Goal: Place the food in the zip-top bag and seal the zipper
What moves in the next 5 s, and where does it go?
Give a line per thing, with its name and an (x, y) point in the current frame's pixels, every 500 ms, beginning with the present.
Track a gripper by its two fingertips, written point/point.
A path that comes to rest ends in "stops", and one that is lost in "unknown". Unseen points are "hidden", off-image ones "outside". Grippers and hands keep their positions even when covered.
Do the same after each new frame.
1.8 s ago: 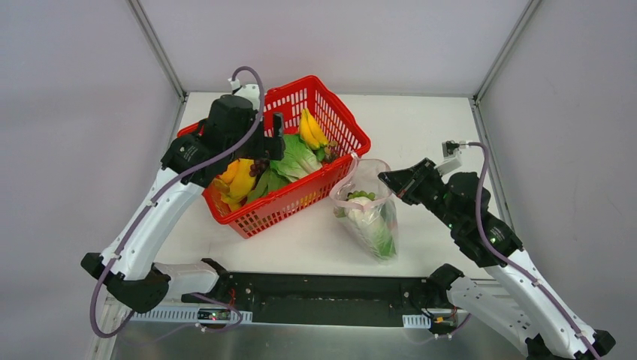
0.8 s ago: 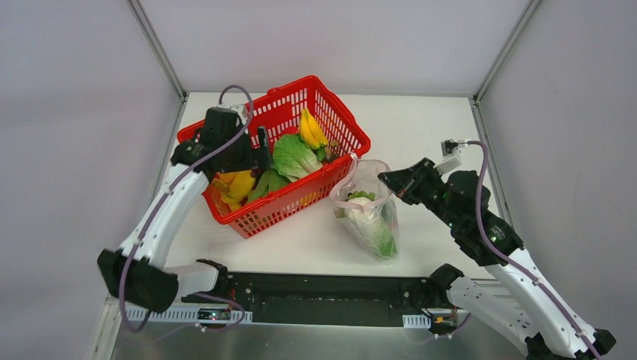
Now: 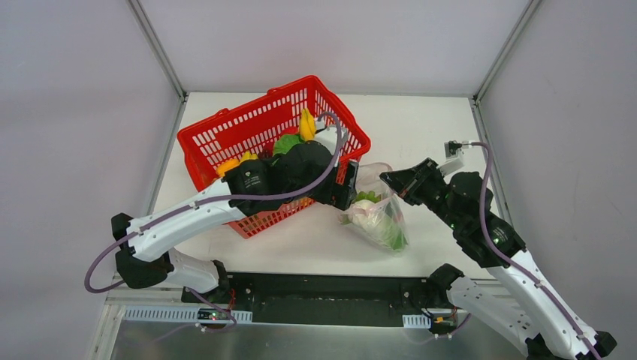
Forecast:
robot's left gripper: (327, 182)/(355, 194) (331, 204)/(356, 211) (342, 208)/(360, 211) (356, 218)/(363, 219) (356, 216)/(356, 216) (364, 184)/(364, 184) (362, 183)/(362, 183) (357, 174)/(357, 174) (353, 167)/(353, 167) (352, 157)/(352, 157) (360, 158)/(360, 158)
robot's right gripper: (383, 174)/(383, 174) (385, 175)/(385, 175) (387, 175)/(387, 175) (386, 174)/(386, 174) (388, 176)/(388, 176) (389, 190)/(389, 190) (377, 184)/(383, 184) (389, 167)/(403, 162) (386, 157)/(403, 157) (422, 118)/(432, 129) (418, 134)/(423, 134)

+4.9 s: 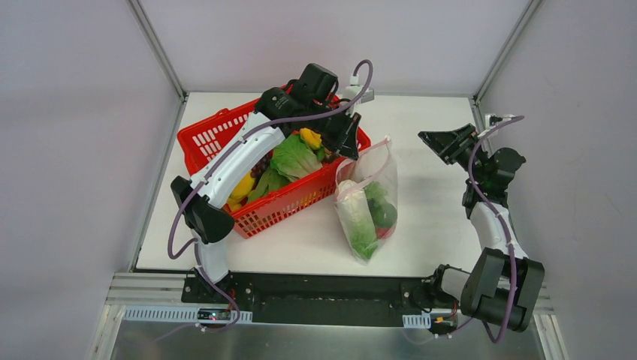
clear zip-top bag of produce: (367, 201) (372, 202) (370, 201) (373, 195) (374, 191) (374, 192) (375, 192) (375, 192) (374, 194) (380, 189) (386, 186)
robot's left gripper: (359, 158)/(359, 158) (364, 158)/(364, 158) (364, 158)/(364, 158) (362, 154)/(368, 160) (334, 156)/(349, 170) (326, 166)/(343, 179) (325, 167)/(340, 180) (327, 168)/(335, 175) (327, 168)/(338, 179) (315, 169)/(332, 188) (310, 209)/(327, 229)
robot's right gripper: (420, 132)/(425, 137) (404, 152)/(403, 148) (389, 161)/(388, 157) (398, 151)/(398, 151) (402, 153)/(402, 153) (399, 154)/(399, 154) (398, 151)/(398, 151) (396, 152)/(396, 152) (395, 152)/(395, 152) (398, 154)/(398, 154) (402, 155)/(402, 155)

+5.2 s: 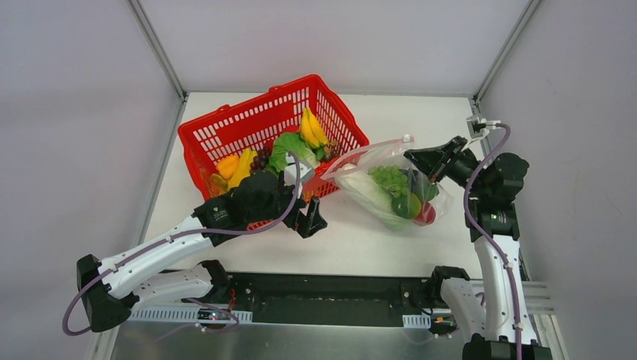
clear zip-top bag of produce: (388, 185) (390, 188) (375, 206) (370, 212) (368, 211) (363, 213) (358, 216) (359, 217) (363, 220) stops
red plastic basket of produce: (273, 152) (265, 133) stops
robot's left gripper: (306, 202)/(326, 220) (297, 171)/(319, 182) (335, 158)/(352, 181) (359, 169)/(371, 186) (364, 183)/(364, 183) (360, 188)/(360, 188) (360, 192)/(360, 192) (361, 192)/(361, 192) (357, 166)/(369, 189) (380, 167)/(385, 178) (380, 177)/(380, 177)
robot's right gripper: (406, 152)/(406, 152) (402, 157)/(402, 157) (390, 174)/(390, 174) (382, 181)/(382, 181) (381, 180)/(382, 179) (381, 173)/(386, 159) (377, 180)/(377, 171) (370, 178)/(370, 177) (373, 182)/(373, 182) stops

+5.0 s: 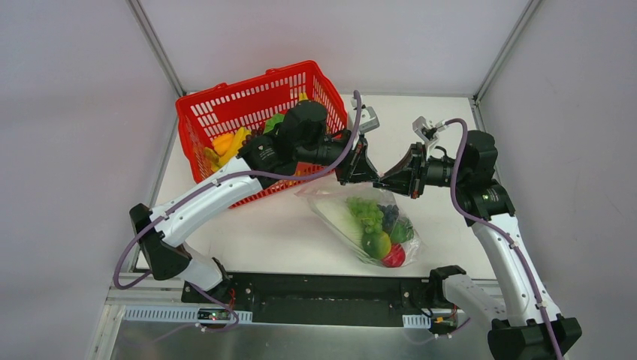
clear zip-top bag of produce: (364, 221) (364, 221) (362, 220) (363, 219) (363, 219) (356, 219) (337, 219) (326, 221) (327, 222) (328, 223) (334, 222)
robot's left gripper: (379, 177)/(379, 177) (368, 181)/(368, 181) (348, 189)/(348, 189) (327, 199)/(327, 199) (316, 204)/(316, 204) (324, 209)/(324, 209) (331, 191)/(331, 191) (335, 197)/(335, 197) (337, 197)/(337, 197) (308, 183)/(320, 209) (307, 183)/(318, 204)
robot's right gripper: (374, 183)/(374, 183) (374, 181)/(374, 181) (376, 179)/(376, 179) (377, 176)/(377, 176) (378, 173)/(378, 173) (379, 171)/(379, 171) (379, 169)/(393, 145) (365, 197)/(365, 171) (337, 203)/(337, 194) (337, 195)/(337, 195) (338, 197)/(338, 197)

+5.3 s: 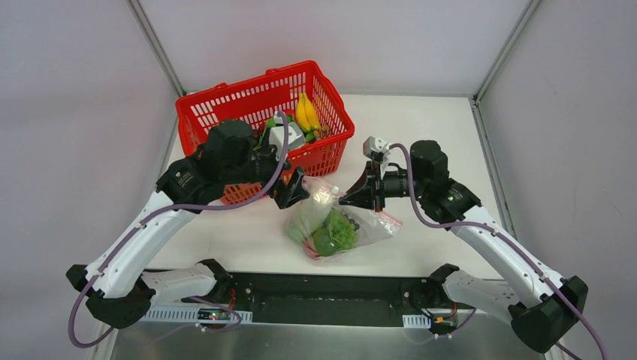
clear zip-top bag of produce: (337, 221) (338, 224) (337, 226) (336, 224) (344, 228) (344, 232) (344, 233) (343, 234) (340, 231) (343, 229) (360, 212)
robot's left gripper: (293, 167)/(311, 194) (312, 184)/(317, 197) (310, 192)/(310, 192) (301, 187)/(301, 187) (289, 167)/(302, 193) (323, 172)/(332, 198) (339, 183)/(342, 197) (339, 196)/(339, 196) (324, 196)/(324, 196) (305, 196)/(305, 196) (288, 174)/(306, 203)

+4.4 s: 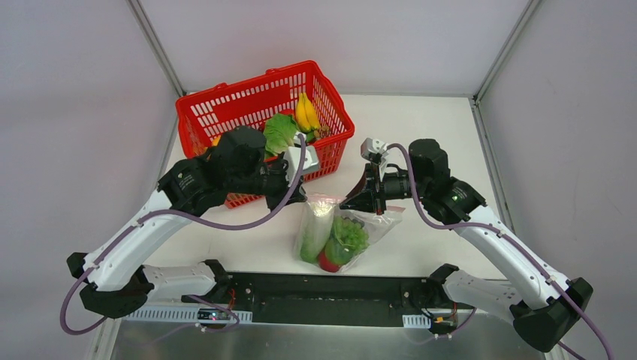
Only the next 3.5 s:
clear zip-top bag of produce: (340, 231) (357, 214) (386, 176) (369, 180) (342, 204) (338, 208) stops
robot's left gripper: (306, 196)/(306, 197) (291, 176)/(307, 204) (276, 171)/(299, 195) (266, 171)/(293, 189) (258, 169)/(286, 183) (243, 175)/(274, 185) (208, 183)/(242, 187) (173, 190)/(209, 180)
robot's right gripper: (340, 205)/(340, 205) (347, 200)/(347, 200) (395, 143)/(395, 143) (368, 169)/(372, 165) (346, 203)/(358, 182) (344, 207)/(356, 201) (361, 203)/(382, 198) (403, 158)/(431, 169)

